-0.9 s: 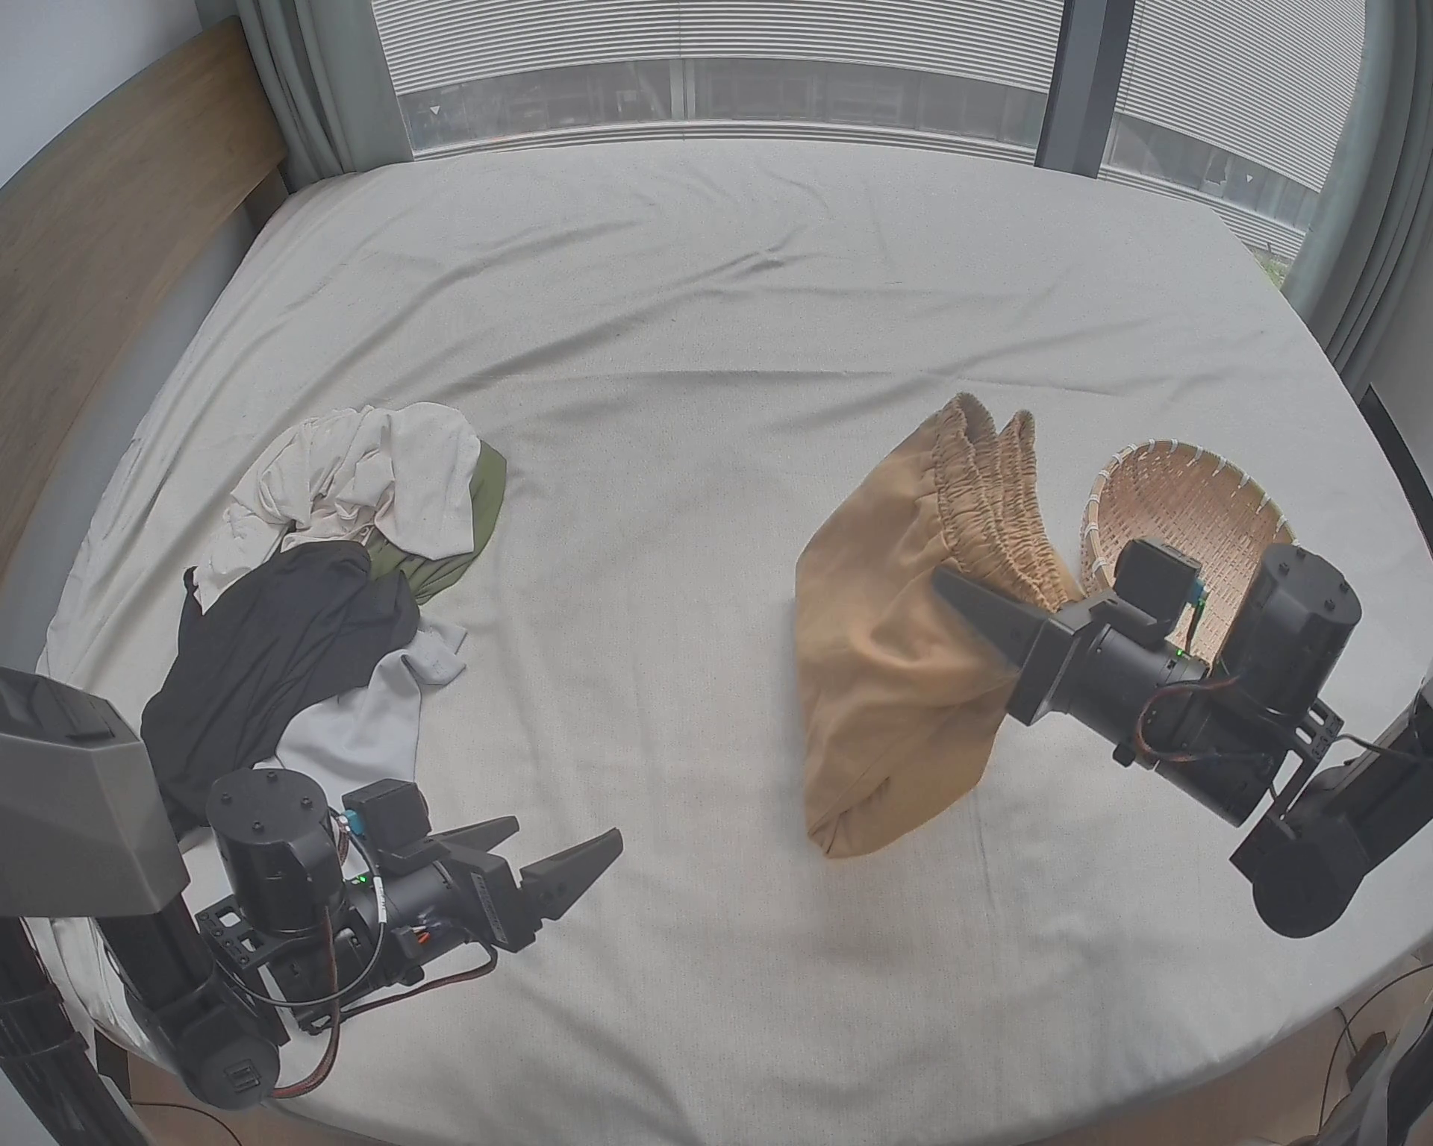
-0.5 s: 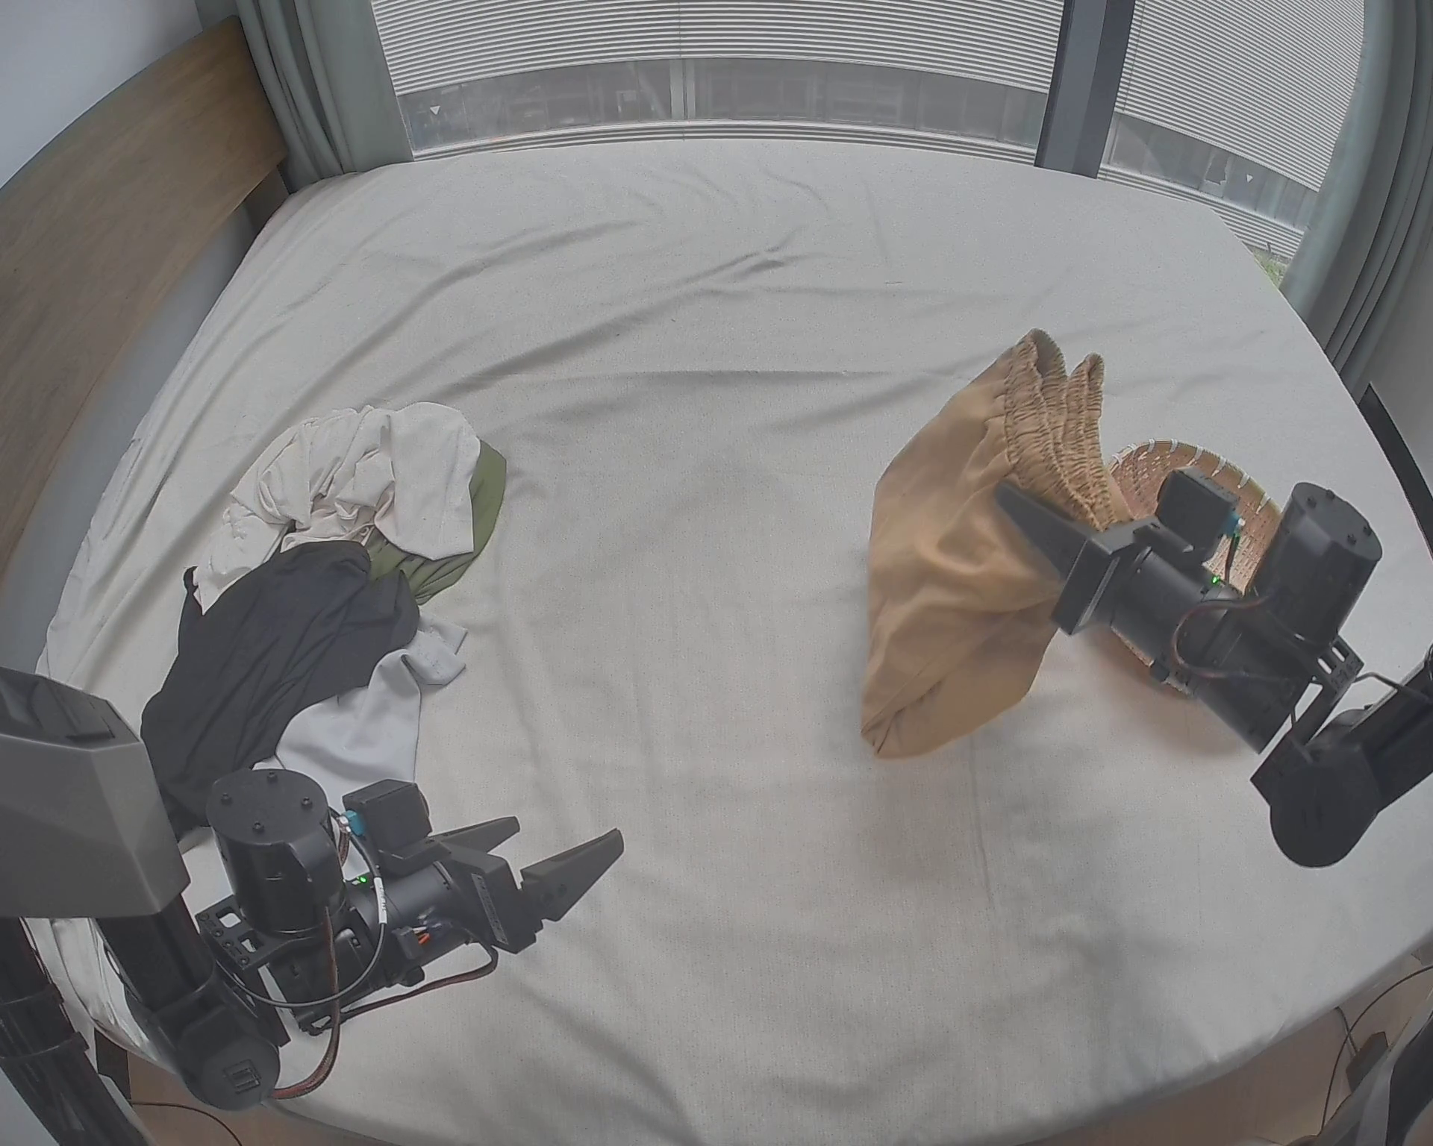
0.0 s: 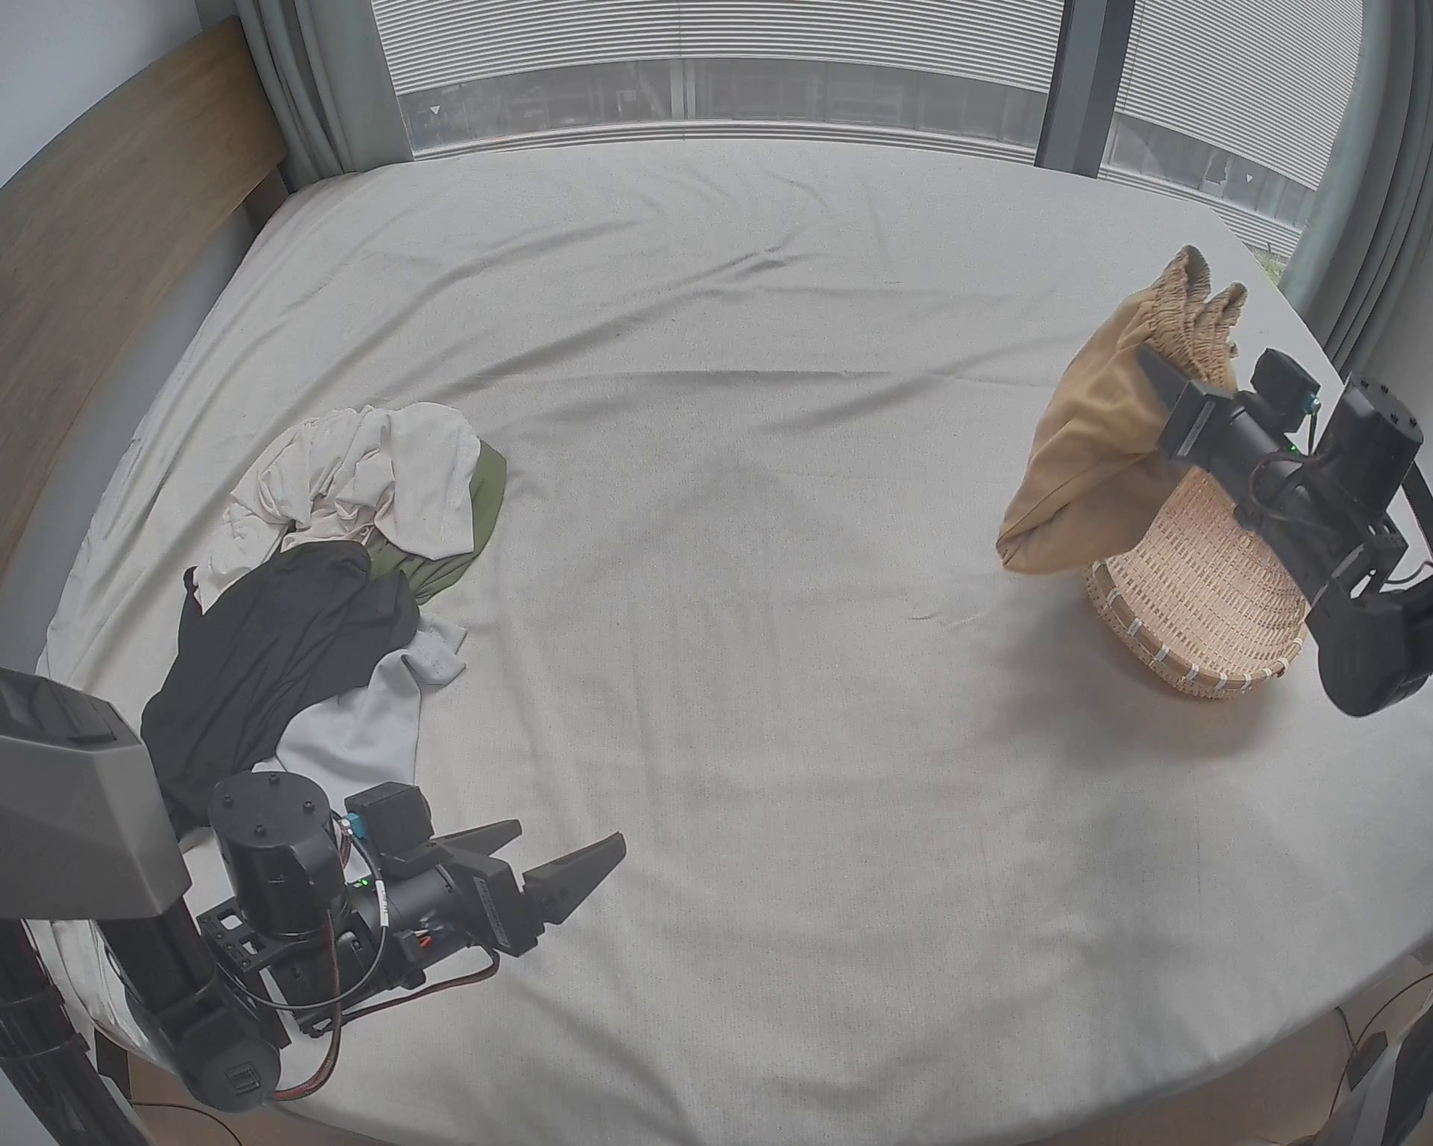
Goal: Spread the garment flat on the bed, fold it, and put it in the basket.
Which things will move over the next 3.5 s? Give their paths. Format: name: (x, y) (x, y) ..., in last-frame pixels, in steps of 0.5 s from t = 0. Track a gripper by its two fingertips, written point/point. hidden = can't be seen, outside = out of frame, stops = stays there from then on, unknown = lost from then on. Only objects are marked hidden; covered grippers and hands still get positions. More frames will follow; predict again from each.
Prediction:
tan folded shorts: (1122, 425) (1185, 450) (1192, 493) (1199, 535) stops
robot's left gripper: (519, 824)/(619, 843) (520, 831)/(620, 850) (528, 831)/(629, 852) (575, 834)/(686, 872) (464, 782)/(579, 838) (268, 814)/(359, 848) (147, 949)/(220, 995) (69, 953)/(152, 997)
robot's right gripper: (1160, 338)/(1177, 343) (1227, 405)/(1242, 411) (1209, 498)/(1280, 520) (1121, 620)/(1199, 609) (1138, 764)/(1211, 708) (1295, 858)/(1353, 789) (1332, 944)/(1396, 879) (1353, 953)/(1426, 902)

